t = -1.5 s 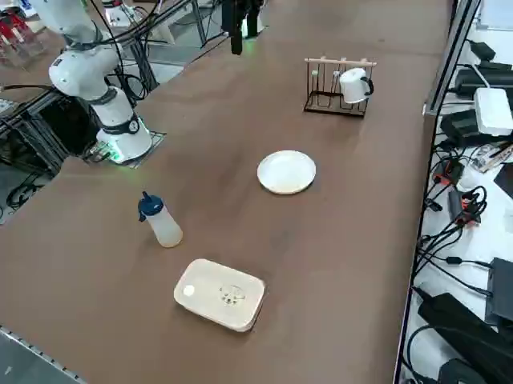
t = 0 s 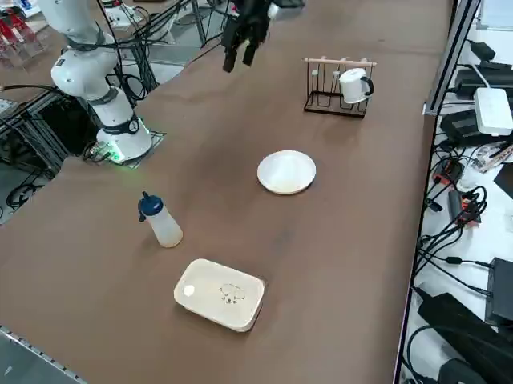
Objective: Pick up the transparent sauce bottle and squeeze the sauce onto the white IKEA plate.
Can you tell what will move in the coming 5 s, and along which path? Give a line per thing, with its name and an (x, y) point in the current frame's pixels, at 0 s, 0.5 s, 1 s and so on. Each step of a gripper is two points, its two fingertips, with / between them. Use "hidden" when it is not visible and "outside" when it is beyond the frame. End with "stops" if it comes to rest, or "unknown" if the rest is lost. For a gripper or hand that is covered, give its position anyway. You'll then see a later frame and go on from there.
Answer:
transparent sauce bottle with blue cap: (160, 222) (160, 222) (160, 222) (160, 222) (160, 222) (160, 222) (160, 222) (158, 225) (162, 224) (167, 223) (215, 189)
gripper: (228, 72)/(247, 66) (226, 102)/(247, 108) (202, 124)/(225, 146) (183, 144)/(205, 172) (176, 170)/(193, 196) (163, 188)/(178, 212) (158, 198)/(171, 220) (148, 214)/(161, 234) (146, 221)/(155, 234) (158, 218)/(166, 228) (212, 181)/(222, 192)

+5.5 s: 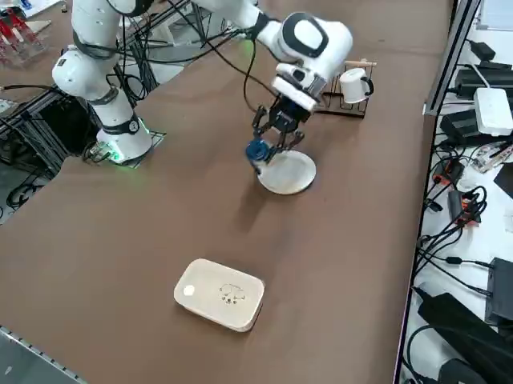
transparent sauce bottle with blue cap: (264, 155) (283, 137) (302, 118) (307, 116) (308, 119) (307, 122) (306, 126) (305, 131) (299, 135) (291, 140) (282, 144)
gripper: (251, 154)/(263, 163) (281, 133)/(294, 138) (296, 121)/(308, 123) (304, 113)/(314, 115) (304, 117)/(314, 119) (302, 123)/(312, 126) (302, 127)/(312, 130) (302, 133)/(312, 135) (292, 135)/(303, 138) (283, 139)/(293, 141) (271, 139)/(282, 141)

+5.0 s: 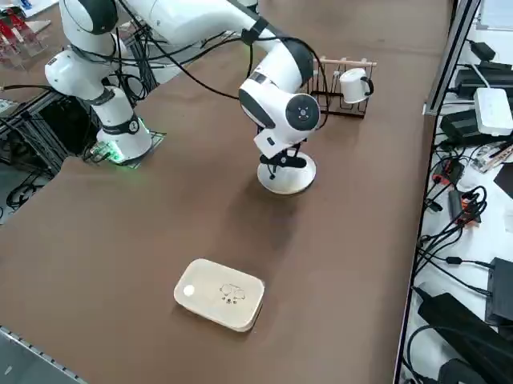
transparent sauce bottle with blue cap: (282, 144) (284, 138) (290, 134) (296, 132) (301, 130) (301, 130) (300, 129) (304, 124) (293, 124) (278, 126) (263, 128)
gripper: (271, 139)/(282, 141) (273, 132)/(283, 133) (281, 126)/(291, 128) (290, 127)/(301, 128) (294, 132)/(305, 132) (288, 138)/(299, 139) (291, 133)/(301, 135) (294, 133)/(305, 135) (292, 131)/(303, 134) (281, 127)/(292, 132) (258, 123)/(269, 130)

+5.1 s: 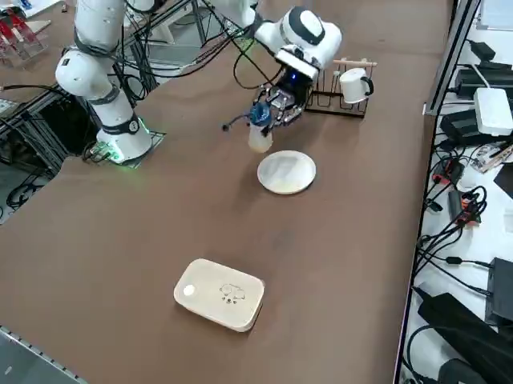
transparent sauce bottle with blue cap: (260, 128) (222, 168) (185, 208) (174, 220) (171, 223) stops
gripper: (251, 127)/(262, 134) (215, 163)/(222, 171) (174, 205)/(180, 214) (157, 221)/(163, 230) (157, 223)/(162, 231) (156, 220)/(165, 233) (163, 209)/(178, 230) (181, 193)/(198, 212) (226, 158)/(245, 177) (241, 142)/(264, 163) (251, 142)/(279, 156)

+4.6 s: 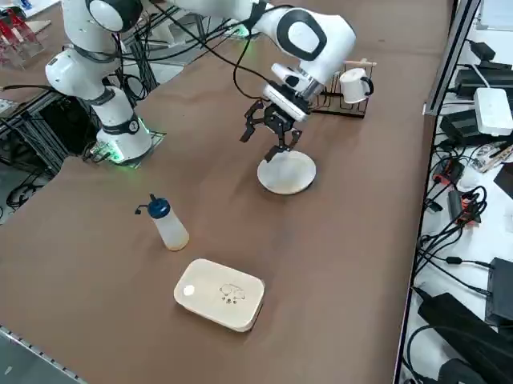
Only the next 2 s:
gripper: (243, 141)/(268, 161) (255, 140)/(283, 152) (266, 129)/(293, 128) (266, 98)/(290, 85) (255, 66)/(276, 50)

